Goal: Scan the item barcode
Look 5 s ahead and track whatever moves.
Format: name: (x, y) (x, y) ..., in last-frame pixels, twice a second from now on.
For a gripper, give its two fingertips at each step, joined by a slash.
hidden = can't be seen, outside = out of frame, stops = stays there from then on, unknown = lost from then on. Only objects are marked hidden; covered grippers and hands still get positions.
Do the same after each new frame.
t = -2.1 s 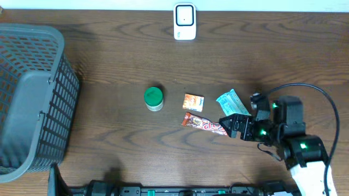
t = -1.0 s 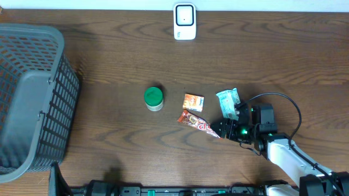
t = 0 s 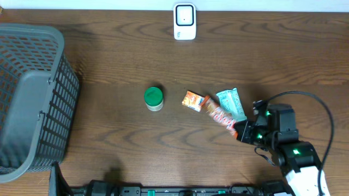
red candy bar: (220, 117) (222, 103) (217, 101) (198, 113) (198, 113) (198, 113) (198, 113) (200, 114) (203, 115) stops
small orange box: (193, 101) (193, 101) (191, 101) (182, 104) stops
robot's left gripper: outside/(52, 163) outside/(52, 163) outside/(52, 163) outside/(52, 163) outside/(52, 163) outside/(52, 163) outside/(57, 154) outside/(58, 152) stops
robot's right gripper: (237, 125)/(237, 125) (251, 104)/(251, 104) (218, 109)/(218, 109) (171, 153)/(186, 134) (164, 145)/(188, 130) (184, 115)/(184, 115) (187, 116)/(187, 116) (188, 122)/(188, 122) (186, 114)/(199, 109) (193, 117)/(212, 109) (199, 117)/(210, 112)

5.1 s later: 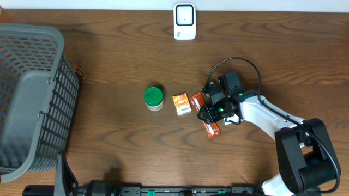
red candy bar: (205, 115) (199, 115) (198, 117) (202, 117) (203, 92) (198, 47) (188, 32) (178, 16) (173, 4) (170, 11) (171, 22)
small orange box: (182, 104) (177, 106) (172, 111) (168, 118) stops
robot's left gripper: outside/(58, 152) outside/(58, 152) outside/(53, 169) outside/(55, 167) (1, 157)/(62, 161) (14, 144)/(71, 149) (22, 135)/(76, 141) (32, 125)/(83, 132) (47, 112)/(93, 119) (57, 106)/(99, 113) (62, 105)/(102, 113)
robot's right gripper: (200, 117)/(211, 112) (193, 114)/(200, 112) (190, 118)/(190, 118) (197, 110)/(197, 110) (201, 86)/(201, 86) (198, 39)/(198, 39) (189, 26)/(189, 26) (172, 10)/(172, 10) outside (165, 8)/(165, 8) (167, 19)/(167, 19)

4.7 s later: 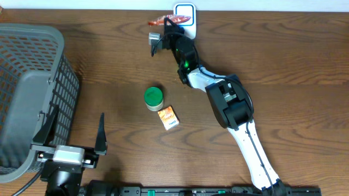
red candy bar: (170, 21) (172, 23) (171, 23) (174, 21) (179, 22) (221, 9) (287, 46) (344, 107) (346, 110) (348, 113) (348, 113)
robot's left gripper: (59, 105)/(100, 113) (62, 105)/(102, 113) (72, 103)/(109, 111) (75, 104)/(110, 113) (73, 107)/(107, 113) (78, 117)/(109, 123) (82, 126)/(112, 133) stops
robot's right gripper: (165, 17)/(165, 17) (167, 21)/(167, 21) (166, 20)/(166, 20) (170, 17)/(170, 17) (173, 18)/(173, 18) (216, 6)/(216, 6) (294, 39)/(294, 39) (348, 97)/outside (303, 61)/(319, 73) (234, 83)/(248, 79) (226, 100)/(242, 95)

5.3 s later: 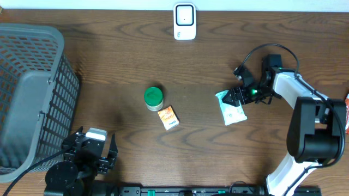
light teal wipes packet: (231, 107) (226, 100) (221, 85) (215, 65) hidden (214, 5) (191, 6) (176, 1) (177, 4) (174, 8) (176, 13)
robot's right gripper: (224, 100)/(236, 97) (223, 108)/(223, 108) (221, 71)/(221, 71) (223, 58)/(223, 58) (218, 8)/(218, 7) outside outside outside (169, 6)/(169, 6) (164, 7)/(164, 7) (169, 10)/(169, 10)

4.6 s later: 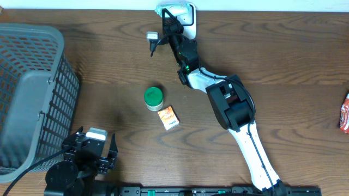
light teal wipes packet: (172, 10) (177, 14) (176, 21) (177, 20) (183, 21) (188, 24) hidden (326, 85) (330, 87) stops
robot's right gripper: (164, 9)/(164, 9) (169, 13)/(169, 13) (168, 23)/(168, 23) (168, 24)/(168, 23) (176, 17)/(176, 16) (186, 40)/(186, 39) (261, 48)/(261, 48) (321, 74)/outside (229, 46)/(251, 47) (134, 73)/(158, 70) (146, 96)/(161, 74)

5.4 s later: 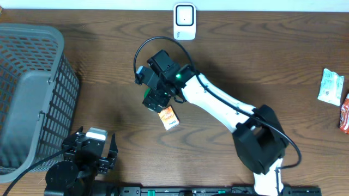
white jar with green lid: (154, 99) (158, 96) (161, 94) (162, 93) hidden hidden (165, 91) (165, 92) (165, 92) hidden hidden
robot's right gripper: (146, 105)/(158, 83) (147, 97)/(157, 86) (157, 81)/(173, 82) (153, 95)/(177, 87) (151, 101)/(172, 86) (152, 80)/(178, 68) (156, 79)/(182, 69) (150, 100)/(172, 89) (152, 98)/(171, 90) (158, 95)/(172, 89) (160, 21)/(177, 18)

